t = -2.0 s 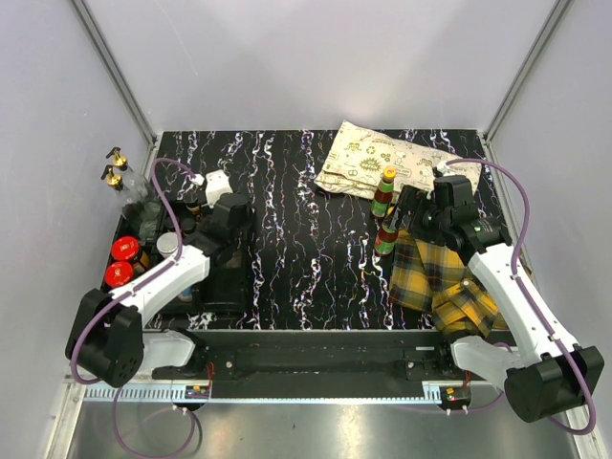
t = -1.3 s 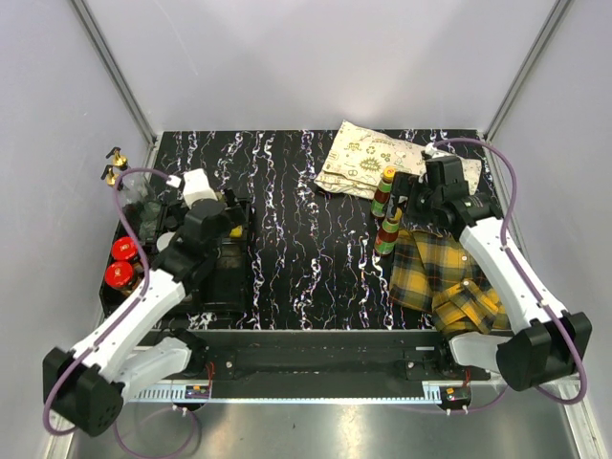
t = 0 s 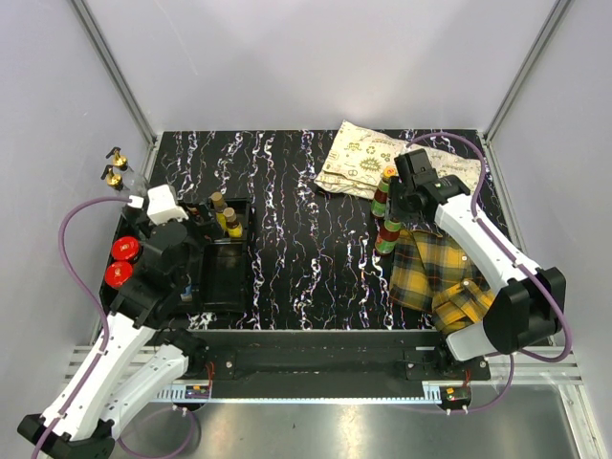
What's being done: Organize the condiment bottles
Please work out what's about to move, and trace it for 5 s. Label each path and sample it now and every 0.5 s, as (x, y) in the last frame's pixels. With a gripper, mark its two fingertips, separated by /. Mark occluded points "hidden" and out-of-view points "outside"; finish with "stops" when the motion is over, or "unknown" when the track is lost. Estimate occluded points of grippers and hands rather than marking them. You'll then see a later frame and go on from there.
yellow-capped red sauce bottle: (387, 232) (382, 236) (320, 216) (263, 226) (229, 245) (218, 252) stops
robot's left gripper: (176, 222)/(212, 211) (169, 231)/(206, 220) (156, 236)/(194, 221) (134, 244)/(168, 222) (111, 267)/(139, 237) (110, 271)/(135, 238) (112, 275)/(137, 242) (112, 275)/(139, 243) (116, 273)/(145, 243) (128, 271)/(156, 244) (131, 268)/(160, 242)
robot's right gripper: (388, 217)/(401, 218) (381, 221)/(394, 221) (319, 203)/(331, 198) (251, 212)/(261, 203) (216, 244)/(225, 234) (211, 254)/(219, 243) (203, 250)/(211, 239) (193, 249)/(214, 221) (236, 185)/(269, 164) (347, 162)/(382, 158) (377, 165)/(409, 169)

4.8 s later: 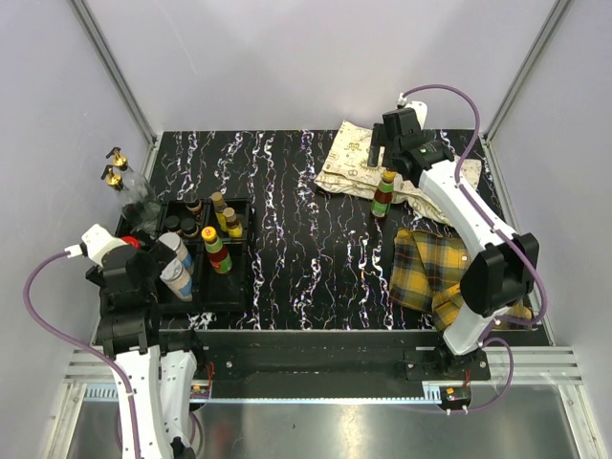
yellow-capped red sauce bottle: (383, 193) (383, 193) (383, 193) (370, 194) (340, 195) (290, 208) (246, 251) (223, 265) stops
robot's right gripper: (377, 159)/(411, 164) (374, 171)/(402, 175) (378, 172)/(397, 175) (383, 176)/(395, 178) (339, 185)/(351, 181) (286, 199)/(297, 191) (237, 244)/(247, 233) (214, 258)/(222, 248) (214, 266)/(222, 256) (208, 265)/(224, 245) (205, 261)/(230, 234)

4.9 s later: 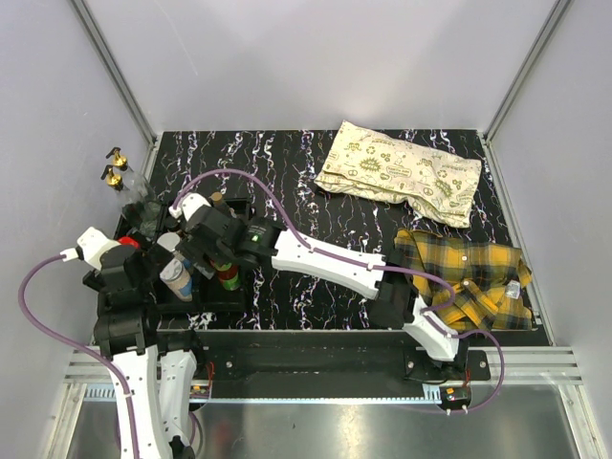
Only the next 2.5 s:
robot's left gripper: (127, 274)/(155, 246) (142, 248)/(175, 229) (173, 235)/(204, 227) (179, 229)/(210, 223) (155, 233)/(190, 223) unknown
robot's right gripper: (204, 262)/(229, 235) (253, 215)/(287, 197) (293, 221)/(327, 212) (293, 220)/(327, 213) (311, 221)/(345, 216) unknown

